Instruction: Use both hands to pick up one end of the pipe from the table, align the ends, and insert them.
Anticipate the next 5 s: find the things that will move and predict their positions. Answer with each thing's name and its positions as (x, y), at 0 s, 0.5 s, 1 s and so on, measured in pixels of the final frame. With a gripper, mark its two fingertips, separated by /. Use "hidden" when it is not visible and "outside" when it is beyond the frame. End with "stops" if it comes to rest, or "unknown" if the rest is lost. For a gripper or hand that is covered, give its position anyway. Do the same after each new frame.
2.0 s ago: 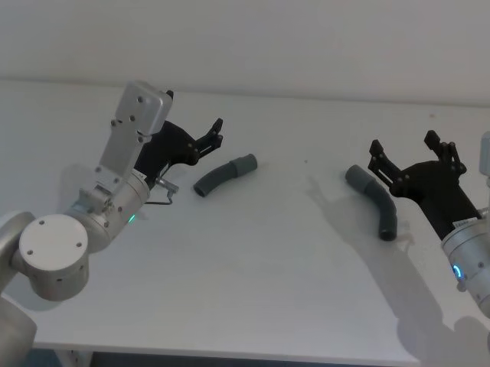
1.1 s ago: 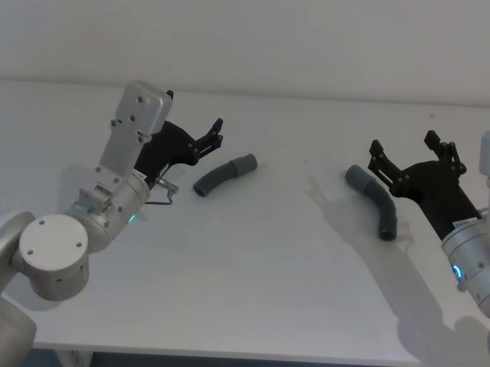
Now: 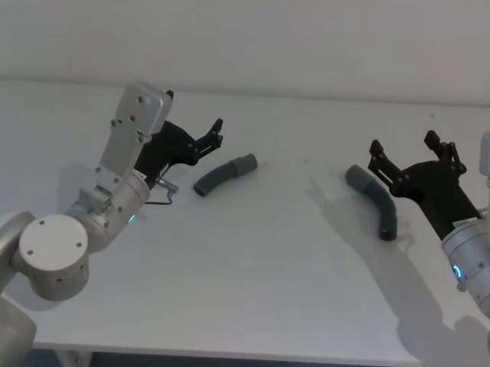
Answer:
robot's left gripper: (173, 94)/(220, 123) (163, 97)/(209, 129) (155, 97)/(197, 134) (172, 102)/(209, 140) (184, 115)/(218, 152) (197, 124)/(229, 160) (206, 132)/(237, 168) (213, 139)/(244, 174) (214, 141)/(245, 174) (215, 141)/(246, 173) (218, 143)/(250, 174)

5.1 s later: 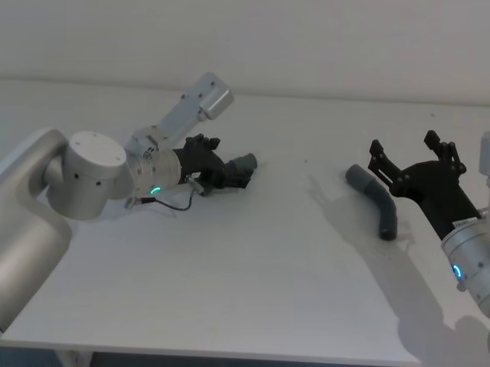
robot's left gripper: (219, 143)/(250, 174) (219, 144)/(250, 175) (222, 149)/(247, 173) (228, 156)/(239, 167) stops
robot's right gripper: (374, 143)/(428, 132) (374, 143)/(428, 132) (374, 143)/(428, 132) (374, 143)/(428, 132) (374, 143)/(428, 132) (371, 144)/(424, 130) (362, 156)/(413, 138) (364, 171)/(413, 152) (366, 187)/(414, 168) (361, 196)/(408, 179) (357, 198)/(402, 183)

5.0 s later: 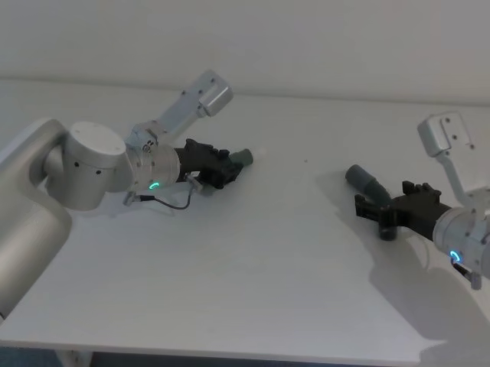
gray corrugated pipe with white connector: (224, 165) (224, 165) (224, 165) (224, 165) (224, 165) (228, 158) (238, 138) (242, 130) (239, 132) (234, 135) (232, 137)
gray corrugated pipe with socket end: (377, 199) (377, 199) (377, 199) (375, 200) (373, 201) (372, 195) (365, 174) (354, 165) (342, 171) (337, 180) (336, 185)
robot's left gripper: (228, 156)/(239, 167) (228, 156)/(239, 167) (228, 156)/(239, 167) (228, 156)/(239, 167) (228, 156)/(239, 167) (230, 151)/(241, 162) (242, 127)/(252, 139) (251, 120)/(260, 133) (247, 121)/(253, 137) (243, 124)/(247, 141) (243, 127)/(244, 145)
robot's right gripper: (357, 198)/(402, 183) (355, 200)/(400, 185) (354, 201)/(396, 188) (364, 198)/(384, 192) (371, 197)/(379, 194) (370, 193)/(377, 191) (364, 169)/(371, 166) (353, 160)/(359, 156) (341, 170)/(346, 165) (334, 183)/(338, 177) (334, 185)/(338, 179)

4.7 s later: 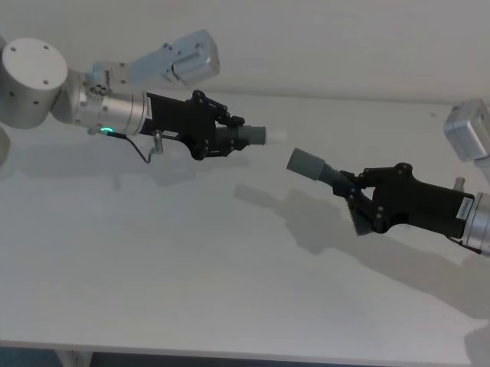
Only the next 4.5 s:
gray corrugated pipe with white connector: (232, 136) (231, 138) (231, 141) (231, 143) (233, 143) (234, 144) (234, 147) (236, 148) (238, 149) (240, 150)
gray corrugated pipe with socket end: (336, 183) (336, 186) (334, 188) (334, 187) (334, 184) (334, 181) (332, 178) (331, 177) stops
robot's left gripper: (243, 125)/(245, 142) (243, 128)/(244, 147) (243, 132)/(243, 150) (243, 133)/(243, 151) (245, 134)/(245, 152) (245, 135)/(246, 154) (245, 137)/(246, 155) (248, 138)/(248, 157) (252, 139)/(252, 157) (253, 140)/(254, 158)
robot's right gripper: (334, 184)/(338, 177) (333, 186)/(337, 180) (332, 190)/(336, 183) (331, 188)/(335, 182) (331, 184)/(335, 178) (331, 182)/(335, 176) (330, 179)/(334, 173) (327, 175)/(331, 169) (325, 175)/(329, 169) (323, 175)/(327, 169)

